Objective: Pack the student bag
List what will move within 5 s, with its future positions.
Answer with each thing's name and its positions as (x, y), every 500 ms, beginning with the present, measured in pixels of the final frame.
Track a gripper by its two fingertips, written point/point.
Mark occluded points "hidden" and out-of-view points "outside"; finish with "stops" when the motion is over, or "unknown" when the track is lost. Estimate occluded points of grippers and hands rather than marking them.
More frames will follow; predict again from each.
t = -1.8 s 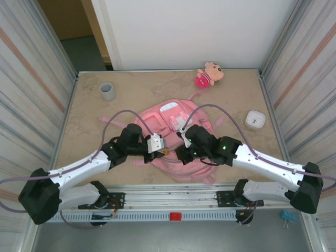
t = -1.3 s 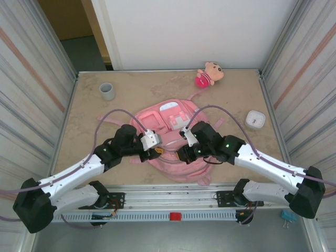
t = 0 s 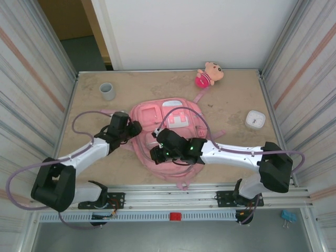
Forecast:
robot's left gripper: (134, 127)/(140, 124) (134, 139)/(140, 133) (148, 146)/(151, 142) (145, 141)/(146, 140) (137, 140)/(138, 139) (129, 132)/(139, 130) (164, 139)/(168, 152) (173, 145)/(174, 147) (172, 146)/(173, 149) (175, 139)/(176, 149) (177, 145)/(178, 145)
robot's right gripper: (151, 154)/(152, 154) (151, 153)/(152, 153) (152, 154)/(152, 154) (161, 154)/(162, 153) (179, 150)/(180, 150) (177, 152)/(178, 152) (177, 153)/(178, 153) (180, 150)/(181, 150) (192, 140)/(193, 140) (185, 145)/(185, 145) (188, 145)/(188, 145)

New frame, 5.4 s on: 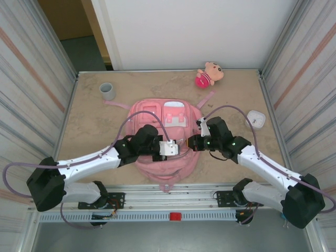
pink backpack: (164, 139) (164, 139) (164, 139) (165, 139) (165, 139) (165, 136) (175, 128) (178, 126) stops
robot's left gripper: (176, 147)/(176, 148) (175, 146)/(175, 147) (175, 146)/(176, 147) (174, 144)/(175, 153) (138, 127)/(152, 132) (137, 149)/(145, 148) (151, 134)/(161, 134) (113, 111)/(135, 112) (96, 133)/(117, 133) (102, 123)/(120, 124) (97, 116)/(115, 114)
robot's right gripper: (188, 141)/(188, 141) (186, 141)/(186, 141) (186, 141)/(186, 141) (190, 131)/(197, 133) (190, 126)/(202, 126) (185, 150)/(195, 151) (199, 135)/(210, 139) (222, 110)/(241, 113) (227, 127)/(245, 129) (222, 122)/(239, 123) (224, 117)/(241, 118)

